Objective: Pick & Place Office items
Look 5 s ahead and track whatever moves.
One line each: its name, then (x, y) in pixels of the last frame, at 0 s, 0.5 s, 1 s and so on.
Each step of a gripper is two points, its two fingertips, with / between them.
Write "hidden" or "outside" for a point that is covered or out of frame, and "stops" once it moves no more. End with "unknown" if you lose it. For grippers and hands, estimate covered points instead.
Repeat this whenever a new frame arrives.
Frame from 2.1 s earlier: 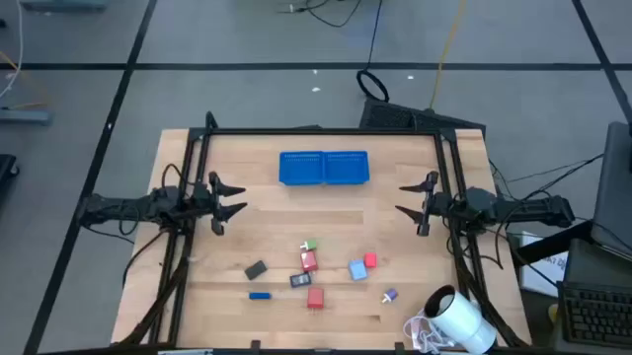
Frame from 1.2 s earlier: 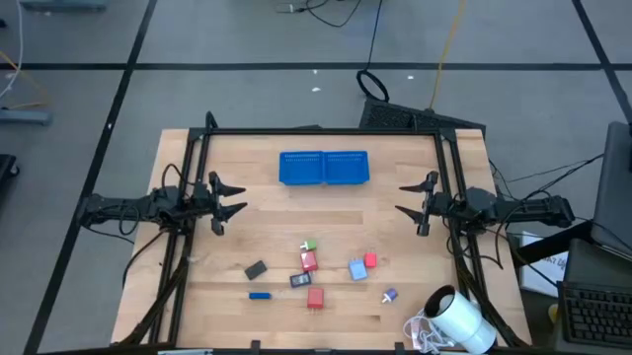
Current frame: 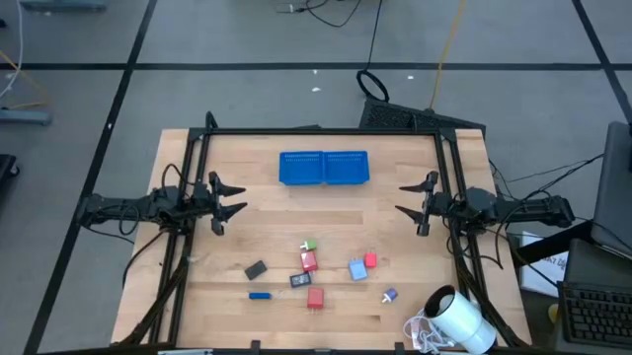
robot's right gripper: (394, 207)/(397, 191) (394, 207)/(397, 191) (394, 207)/(397, 191) (394, 207)/(397, 191) (394, 207)/(397, 191) (394, 207)/(397, 191) (394, 207)/(397, 191) (394, 207)/(397, 191) (394, 207)/(397, 191) (396, 203)/(397, 192) (413, 235)/(403, 219)

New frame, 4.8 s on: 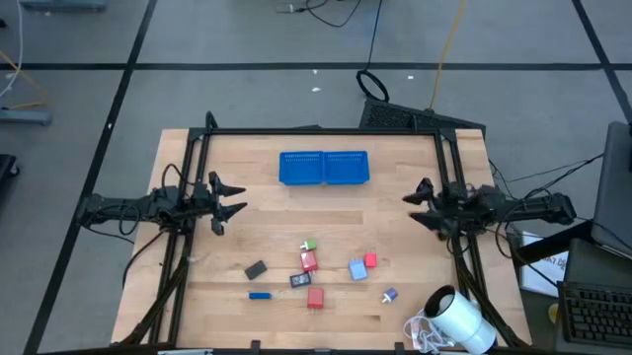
purple and white plug adapter: (389, 295) (389, 295) (389, 295) hidden hidden hidden hidden (378, 271) (366, 246) (351, 227) (349, 221)
robot's right gripper: (406, 216)/(400, 203) (388, 268)/(380, 248) (378, 292)/(370, 274) (393, 304)/(383, 288) (393, 301)/(384, 285) (390, 297)/(384, 286) (387, 293)/(382, 284) (379, 277)/(376, 268) (367, 245)/(367, 235) (347, 226)/(348, 217) (347, 223)/(347, 214)

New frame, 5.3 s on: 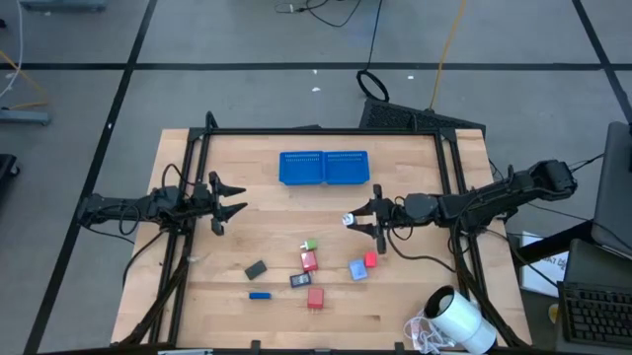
purple and white plug adapter: (349, 219) (349, 213) (351, 193) (354, 174) (355, 166) (354, 171) (349, 168) stops
robot's right gripper: (347, 223)/(347, 214) (346, 214)/(347, 205) (347, 174)/(351, 167) (351, 164)/(356, 159) (352, 167)/(357, 161) (351, 167)/(357, 160) (340, 186)/(344, 173) (356, 249)/(356, 230) (368, 268)/(367, 248) (369, 269)/(368, 250) (369, 266)/(368, 254)

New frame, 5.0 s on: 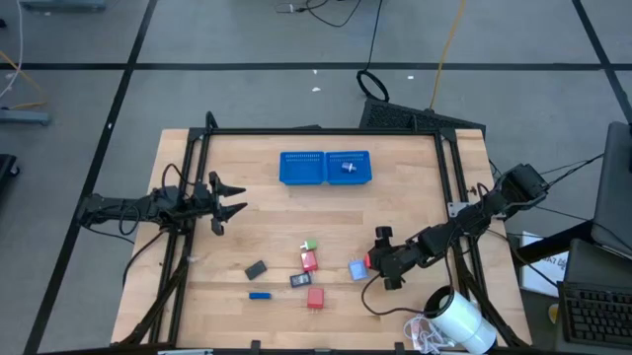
small red charger: (370, 259) (369, 252) (364, 230) (358, 217) (360, 245) (366, 262) (373, 273) (379, 281) (382, 282) (362, 254) (354, 221)
robot's right gripper: (369, 266)/(368, 254) (367, 261)/(366, 249) (361, 235)/(363, 224) (356, 215)/(358, 204) (359, 254)/(354, 243) (372, 274)/(364, 264) (378, 282)/(369, 271) (378, 283)/(369, 273) (387, 288)/(375, 277) (362, 262)/(357, 249) (351, 223)/(352, 212)

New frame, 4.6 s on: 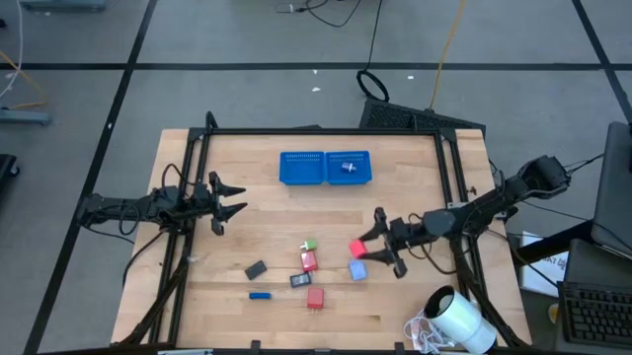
small red charger: (357, 248) (353, 214) (351, 183) (350, 161) (356, 159) (360, 158) (360, 158) (360, 158) (360, 158) (360, 158) (360, 165)
robot's right gripper: (358, 254)/(354, 241) (350, 218)/(352, 207) (347, 186)/(352, 177) (344, 160)/(351, 155) (352, 160)/(359, 155) stops

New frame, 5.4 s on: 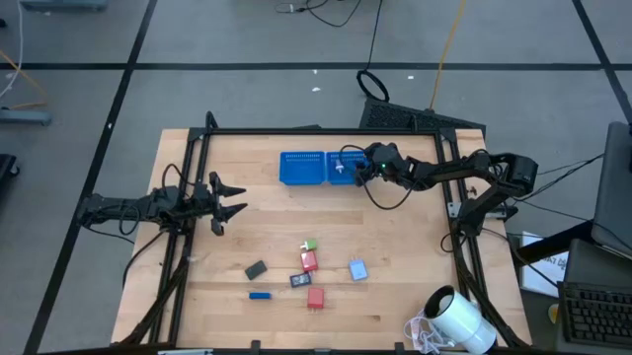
light blue charger: (357, 269) (357, 269) (357, 269) (357, 269) (357, 269) (357, 269) hidden hidden hidden hidden (353, 257)
robot's right gripper: (354, 159)/(364, 152) (332, 177)/(338, 168) (336, 263)/(330, 250) (360, 317)/(350, 300) (336, 317)/(333, 293) (349, 285)/(346, 263) (356, 278)/(352, 257) (359, 277)/(356, 258) (356, 277)/(353, 260) (354, 275)/(352, 257) (351, 266)/(350, 247)

